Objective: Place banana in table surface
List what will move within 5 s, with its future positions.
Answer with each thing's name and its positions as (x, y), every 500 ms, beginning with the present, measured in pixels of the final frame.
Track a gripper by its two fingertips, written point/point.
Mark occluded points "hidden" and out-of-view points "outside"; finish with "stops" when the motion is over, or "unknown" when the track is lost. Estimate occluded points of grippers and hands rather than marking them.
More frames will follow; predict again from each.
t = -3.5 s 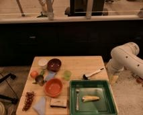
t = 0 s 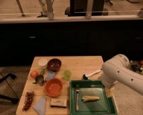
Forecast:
robot gripper: (108, 97)/(98, 79) (106, 102)/(96, 83) (104, 106)/(93, 87) (103, 111)/(90, 91) (99, 114)/(86, 94) (97, 114)/(84, 95) (95, 112)/(84, 91) (93, 110)/(85, 91) (92, 109)/(86, 92) (92, 108)/(86, 93) (91, 107)/(86, 94)

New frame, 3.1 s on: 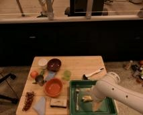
yellow banana: (90, 98) (90, 98) (90, 98) (90, 98) (90, 98) (90, 98) (90, 98) (90, 98) (90, 98) (90, 97) (88, 91)
robot gripper: (94, 111)/(85, 90) (93, 110)/(85, 91) (92, 109)/(86, 92) (91, 108)/(86, 93) (91, 107)/(87, 94) (90, 106)/(87, 95) (89, 105)/(87, 96) (89, 103)/(88, 97) (90, 102)/(90, 96) (92, 104)/(90, 95) (92, 110)/(87, 91)

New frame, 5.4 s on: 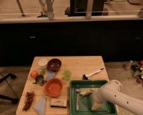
yellow banana: (88, 92) (88, 92) (88, 93) (88, 93) (88, 93) (88, 93) (88, 90) (88, 87) (88, 81) (87, 77) (86, 73)
robot gripper: (92, 110)/(86, 91) (90, 108)/(85, 91) (88, 105)/(85, 91) (86, 103)/(84, 91) (85, 101)/(83, 92) (83, 98)/(82, 92) (82, 94)/(81, 89) (81, 91)/(81, 86) (81, 86)/(80, 81) (79, 80)/(79, 76) (77, 75)/(78, 72)

